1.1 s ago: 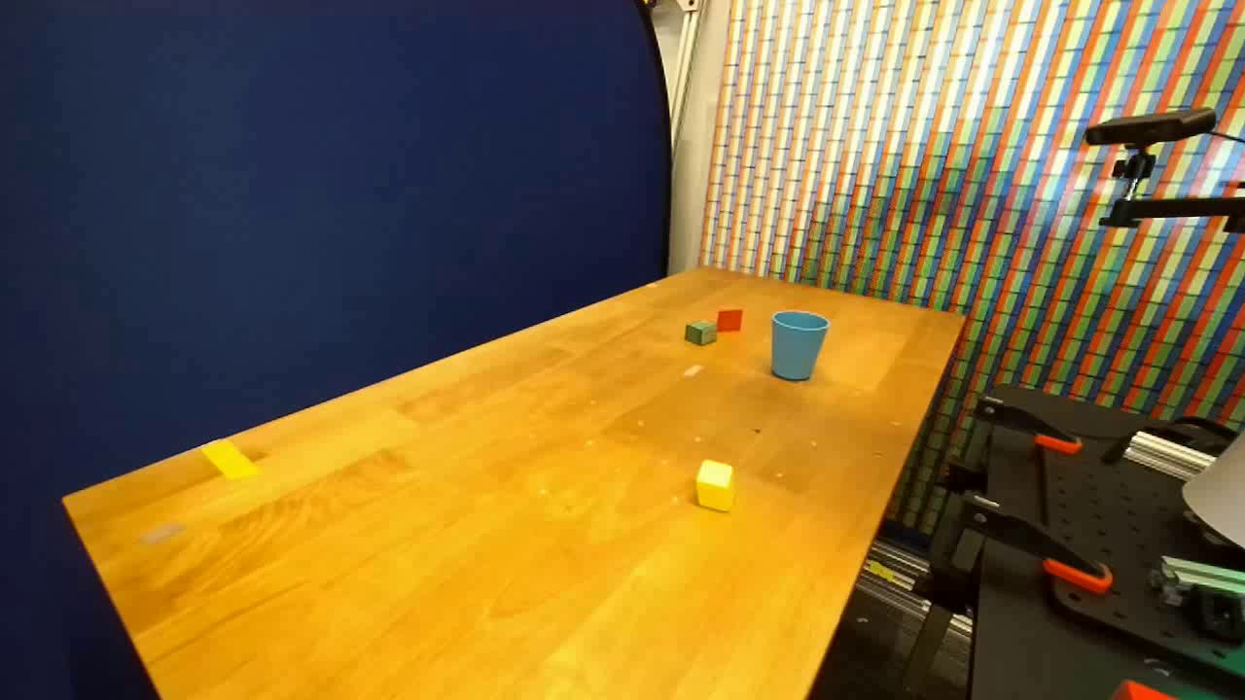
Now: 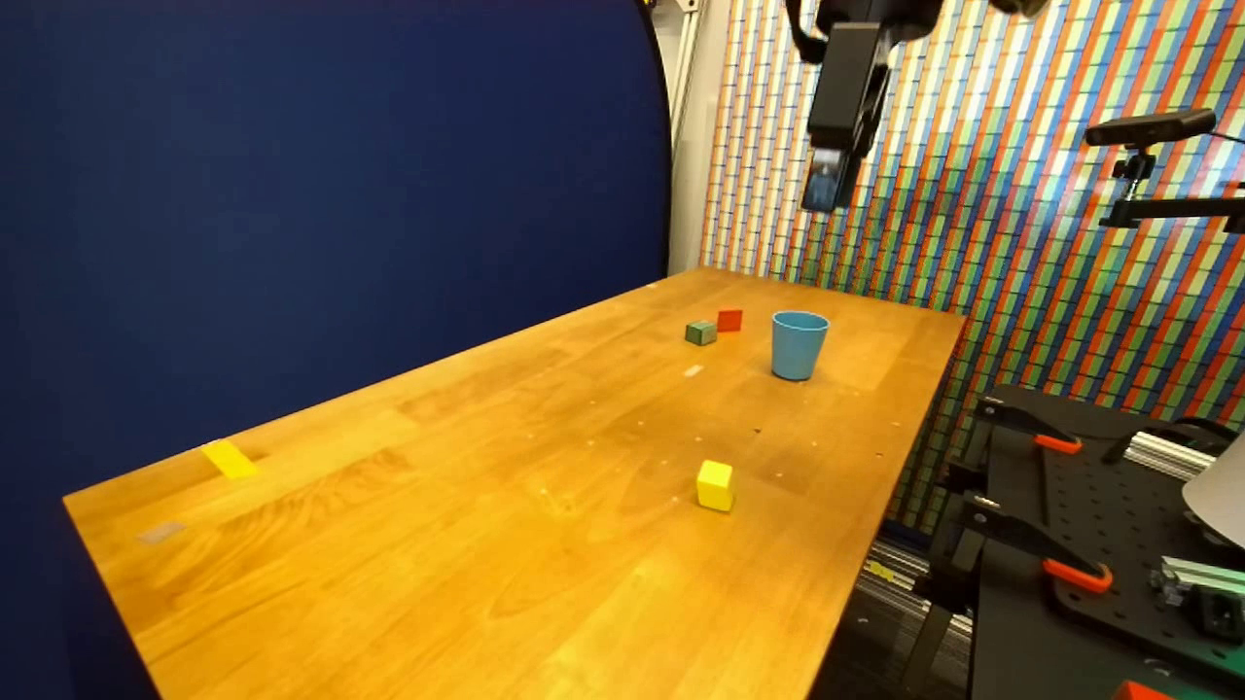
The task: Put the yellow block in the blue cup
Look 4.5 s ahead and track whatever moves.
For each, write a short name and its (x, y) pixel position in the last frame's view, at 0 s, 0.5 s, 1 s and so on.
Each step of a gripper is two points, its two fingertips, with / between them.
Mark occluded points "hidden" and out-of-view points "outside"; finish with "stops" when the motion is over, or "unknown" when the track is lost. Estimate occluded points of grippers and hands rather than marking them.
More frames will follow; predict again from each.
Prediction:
yellow block: (716, 486) (716, 486) (716, 486) (716, 480) (716, 449) (747, 369) (783, 282) (809, 256) (825, 301) (813, 321)
gripper: (831, 208)/(815, 215) (801, 351)/(787, 386) (770, 420)/(757, 467) (728, 458)/(713, 509) (710, 462)/(701, 483) (723, 283)/(706, 293) (781, 216)/(762, 223) (817, 269)/(797, 277) (833, 310)/(813, 320) (819, 312)/(791, 324)

